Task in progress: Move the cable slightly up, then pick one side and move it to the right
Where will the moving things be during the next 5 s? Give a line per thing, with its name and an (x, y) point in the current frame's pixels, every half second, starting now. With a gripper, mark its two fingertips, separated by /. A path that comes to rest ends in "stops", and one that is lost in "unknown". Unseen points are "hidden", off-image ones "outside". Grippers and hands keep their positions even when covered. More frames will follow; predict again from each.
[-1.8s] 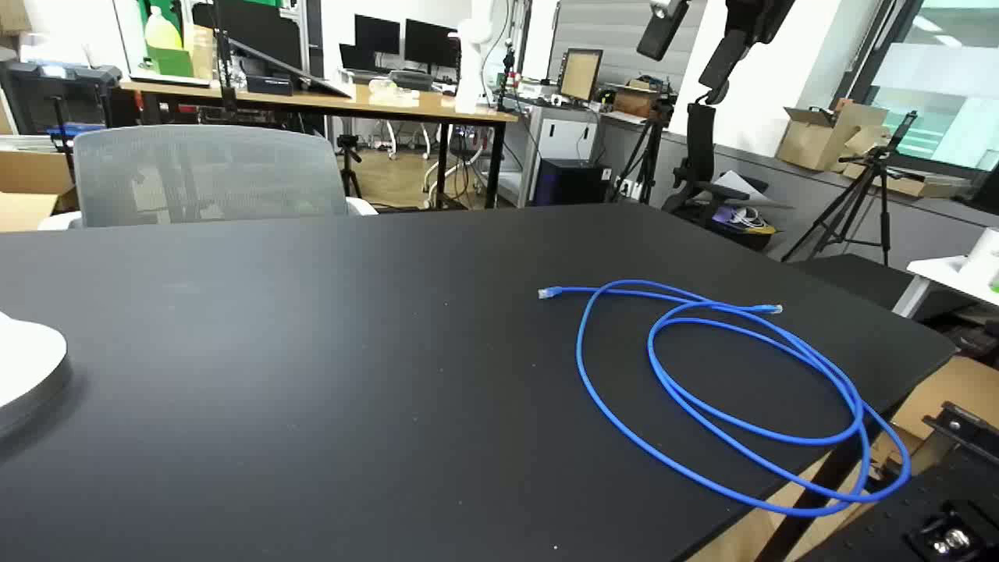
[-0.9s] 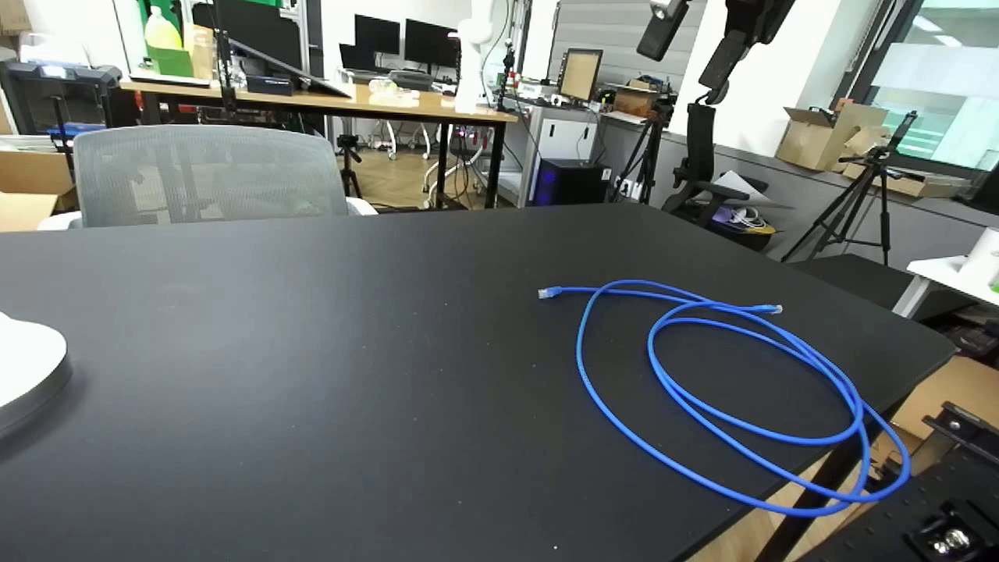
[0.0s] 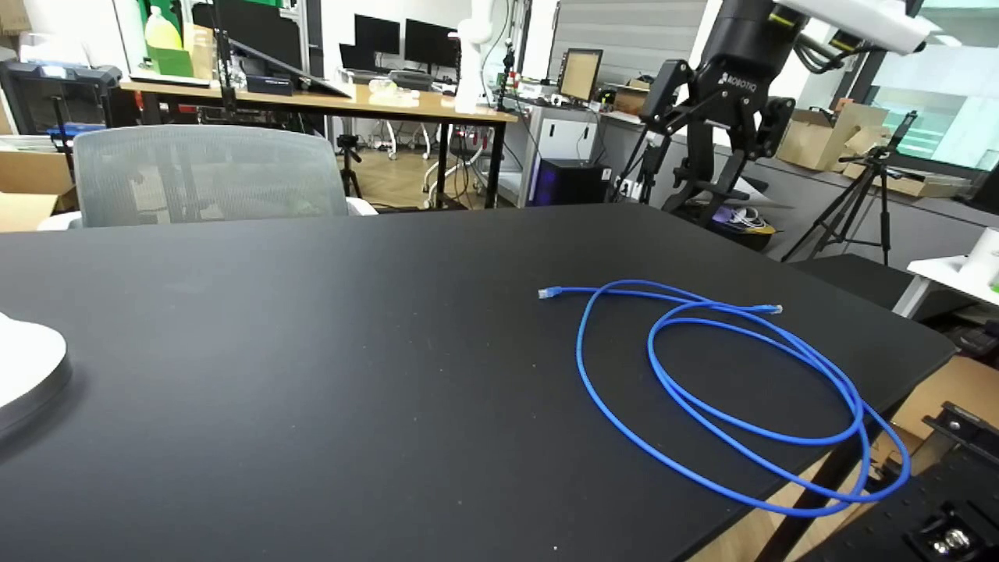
blue ethernet cable: (738, 393) (738, 393) (738, 393) (738, 393) (739, 393) (741, 392) (729, 375) (676, 333) (624, 309) (600, 307) (597, 310)
gripper: (720, 189)/(655, 172) (707, 195)/(641, 181) (679, 238)/(619, 224) (656, 271)/(598, 258) (642, 287)/(596, 276) (621, 292)/(605, 288) (604, 269)/(600, 268) (538, 213)/(534, 212) (468, 206)/(465, 205) (448, 252)/(445, 251) (478, 259)/(458, 256)

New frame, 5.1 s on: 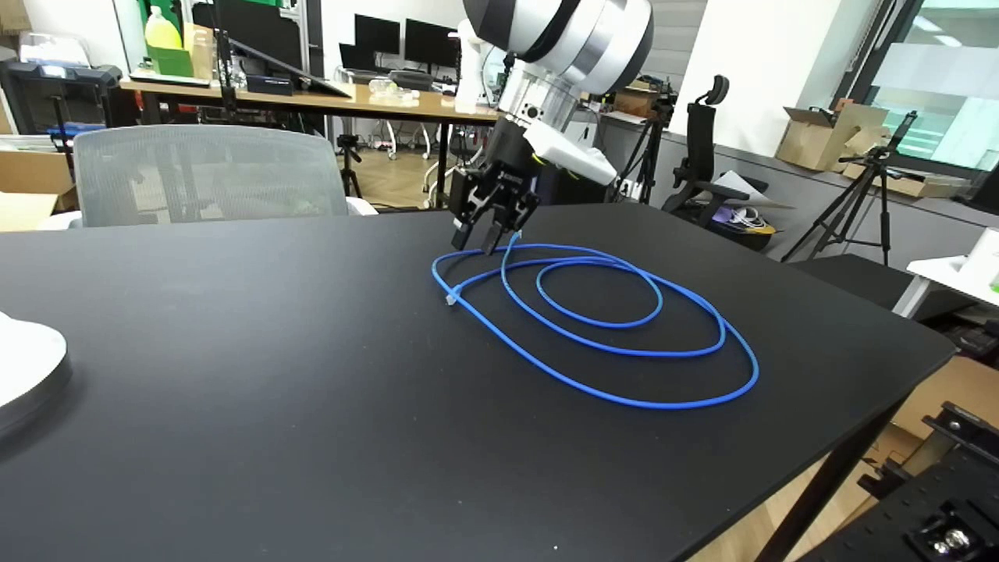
blue ethernet cable: (596, 311) (596, 311) (596, 311) (596, 311) (596, 311) (592, 310) (590, 307) (595, 304) (601, 300) (607, 296) (622, 298)
gripper: (486, 252)/(460, 248) (530, 239)/(483, 234) (583, 254)/(533, 258) (559, 243)/(510, 247) (544, 252)/(496, 256) (529, 259)/(499, 262) (512, 255)/(508, 255) (511, 243)/(508, 243) (527, 196)/(524, 197) (629, 157)/(625, 157) (722, 179)/(718, 179)

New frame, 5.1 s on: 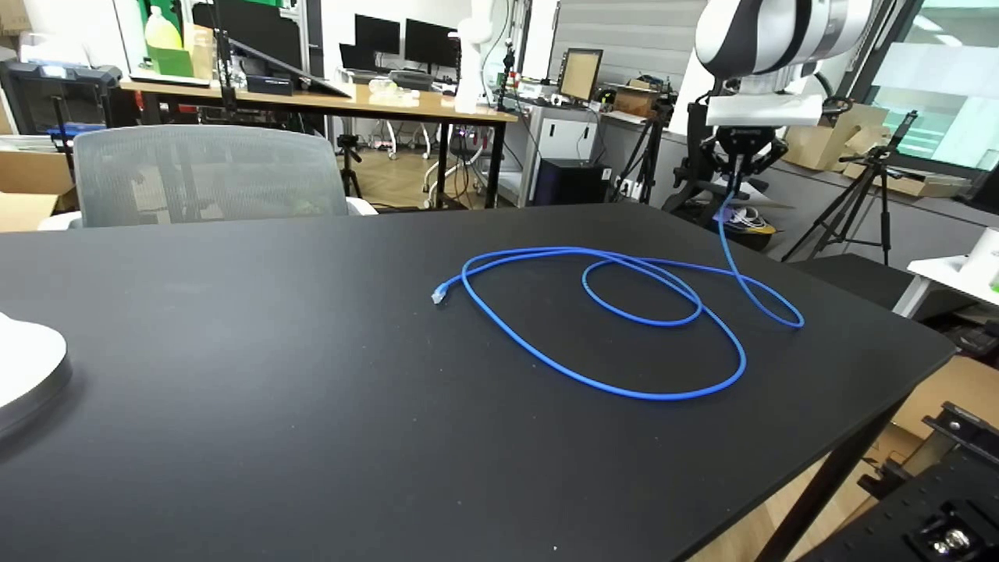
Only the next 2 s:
gripper: (734, 191)/(730, 190) (740, 232)/(737, 232) (744, 230)/(717, 225) (712, 180)/(665, 170) (658, 173)/(609, 161)

